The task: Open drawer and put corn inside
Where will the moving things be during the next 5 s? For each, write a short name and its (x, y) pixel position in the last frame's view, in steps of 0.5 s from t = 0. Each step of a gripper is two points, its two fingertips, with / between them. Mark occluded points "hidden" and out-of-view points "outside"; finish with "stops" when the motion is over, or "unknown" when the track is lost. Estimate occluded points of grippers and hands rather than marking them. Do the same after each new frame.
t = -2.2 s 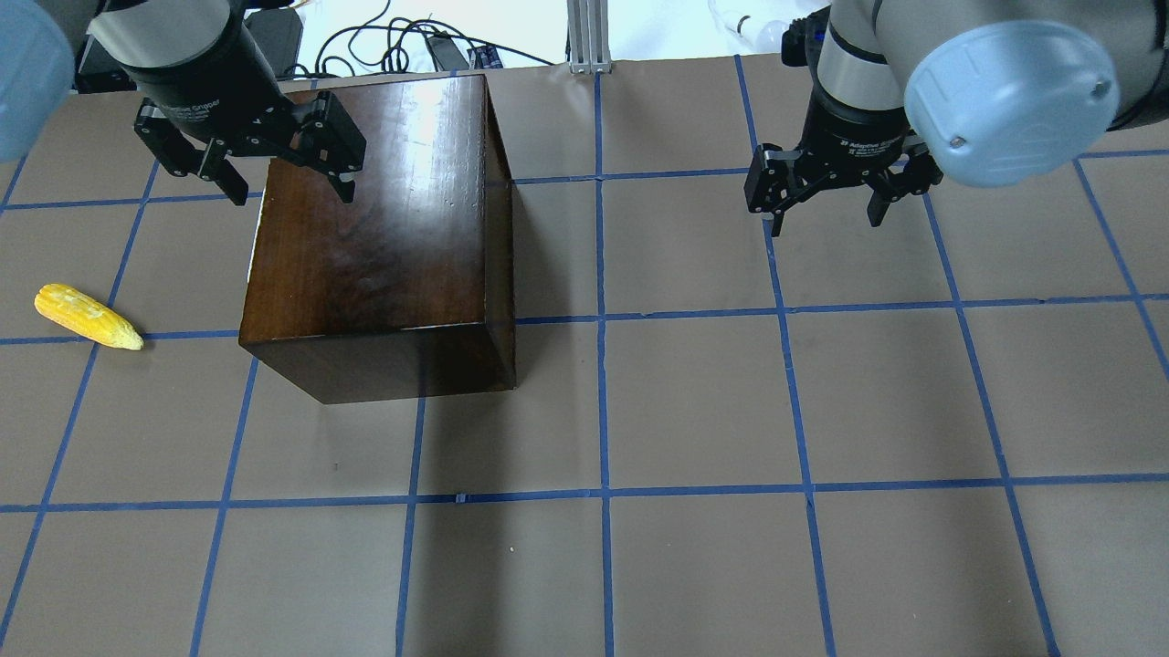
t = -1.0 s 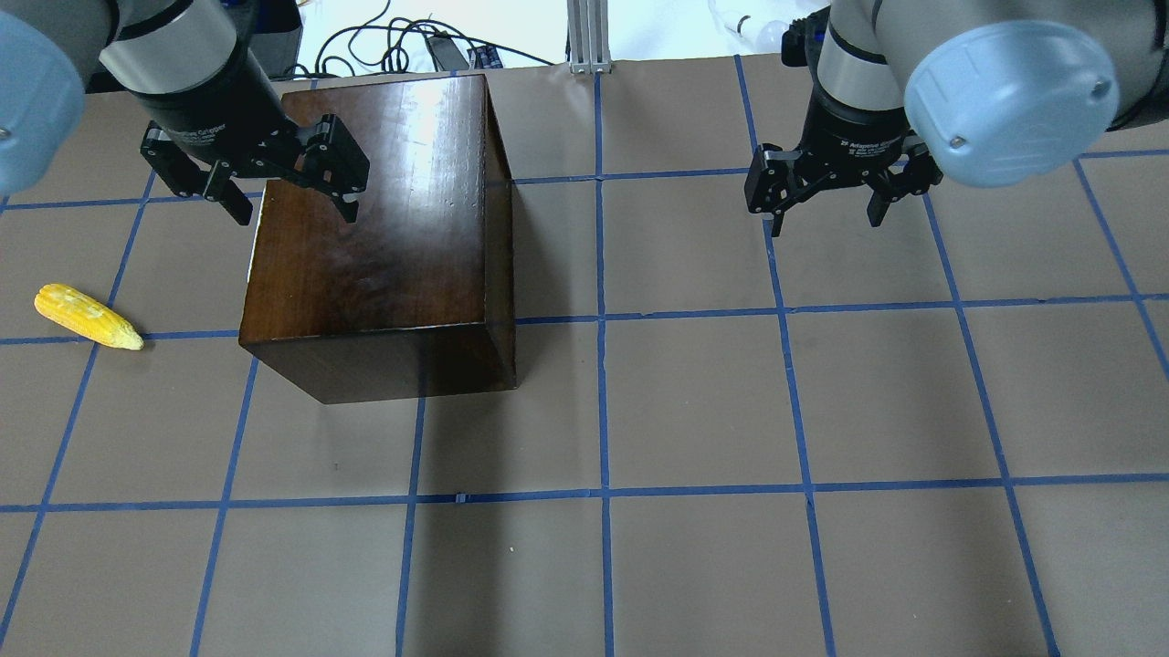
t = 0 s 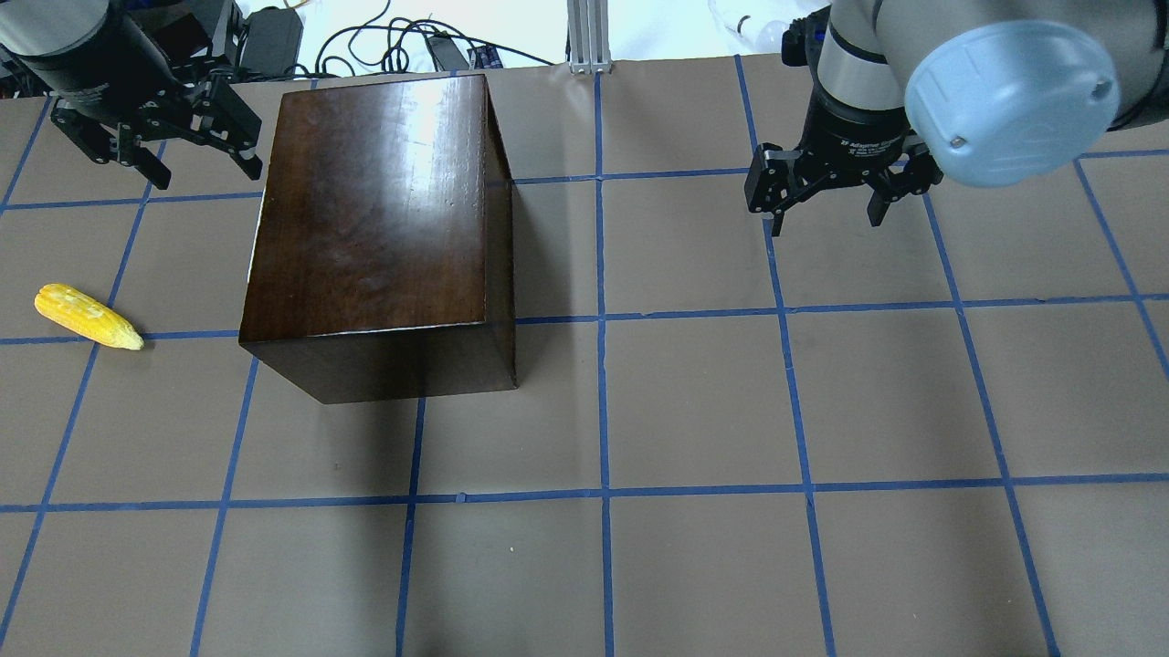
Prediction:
robot's left gripper: (172, 183)/(256, 174) (133, 196)/(205, 192) (153, 219)/(213, 209) (179, 236)/(233, 224) (202, 246)/(252, 231) (216, 250)/(263, 233) (223, 253)/(270, 236) (234, 255)/(278, 237) (234, 255)/(278, 237) (228, 253)/(273, 236) (207, 255)/(255, 239)

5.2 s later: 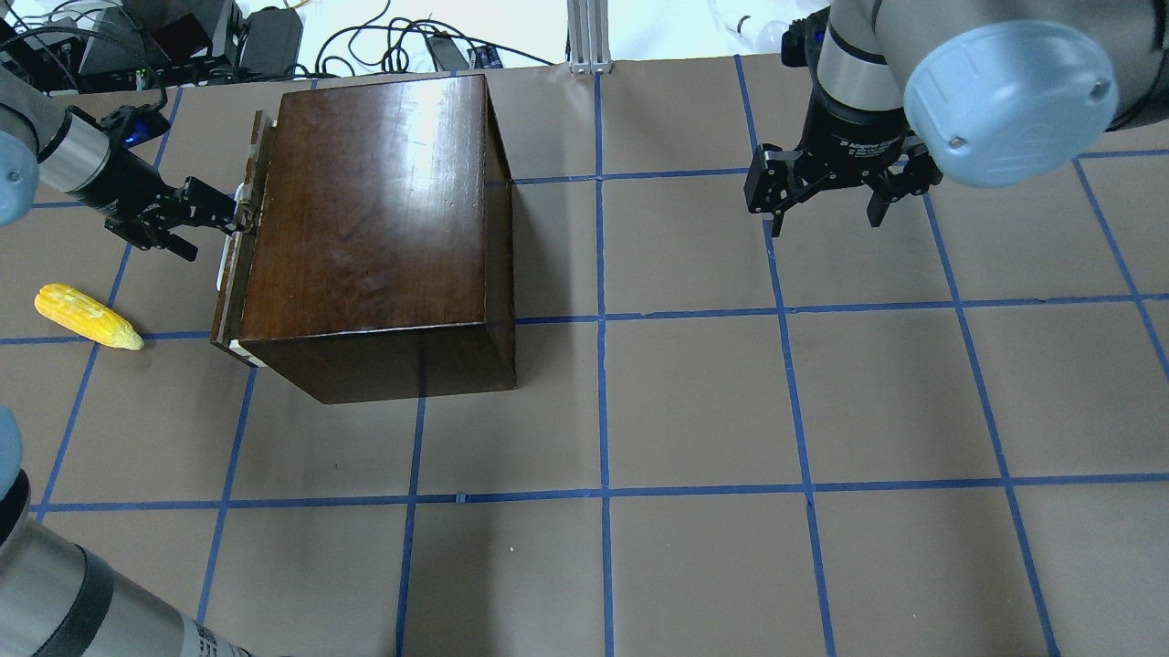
wooden drawer with pale interior: (318, 245) (300, 245) (283, 246) (273, 248) (269, 248) (250, 250) stops
robot's left gripper: (200, 255)/(249, 240) (179, 257)/(230, 243) (158, 259)/(213, 246) (146, 258)/(202, 247) (143, 259)/(199, 247) (121, 266)/(177, 252) (115, 264)/(172, 250) (103, 256)/(162, 243) (52, 262)/(112, 258) (15, 275)/(74, 275) (37, 288)/(96, 285)

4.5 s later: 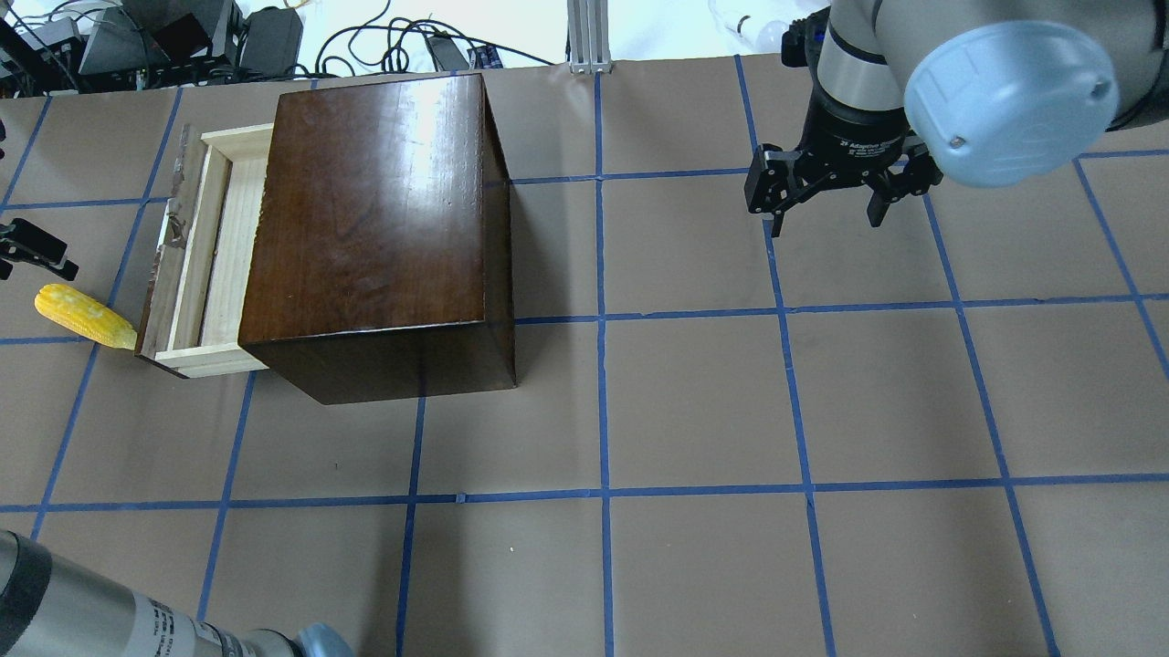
yellow corn cob: (88, 316) (88, 316) (88, 316) (87, 316) (84, 316) (85, 318) (91, 322) (95, 325) (86, 319) (51, 280) (40, 210)
robot's left gripper: (14, 274)/(74, 275) (36, 287)/(95, 285) (56, 303)/(113, 299) (46, 311)/(105, 304) (46, 314)/(105, 302) (53, 318)/(111, 304) (62, 321)/(117, 307) (77, 317)/(105, 311) (72, 308)/(92, 304) (41, 274)/(61, 271) (31, 198)/(49, 197)

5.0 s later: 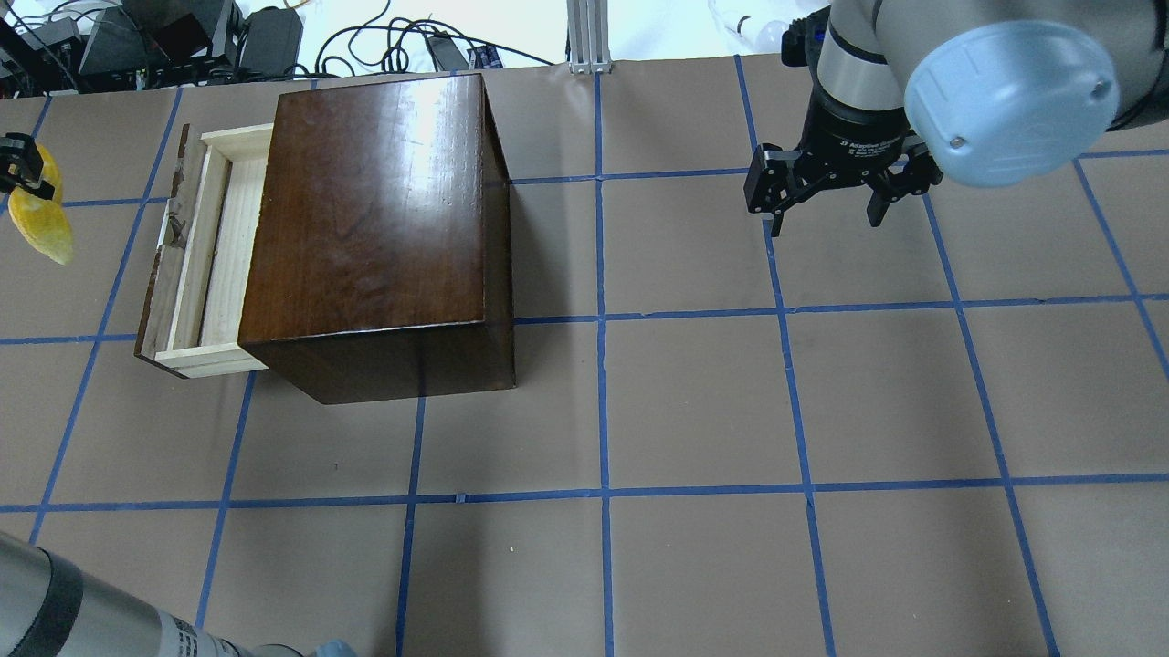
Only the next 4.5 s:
yellow corn cob: (40, 206) (116, 191) (148, 212) (163, 218) (190, 243) (214, 269) stops
robot's left gripper: (35, 195)/(53, 195) (116, 178)/(133, 180) (151, 201)/(165, 208) (173, 203)/(186, 210) (188, 207)/(202, 213) (170, 194)/(215, 213) (153, 176)/(207, 199) (181, 143)/(249, 159) (231, 145)/(322, 144) (264, 175)/(361, 172)

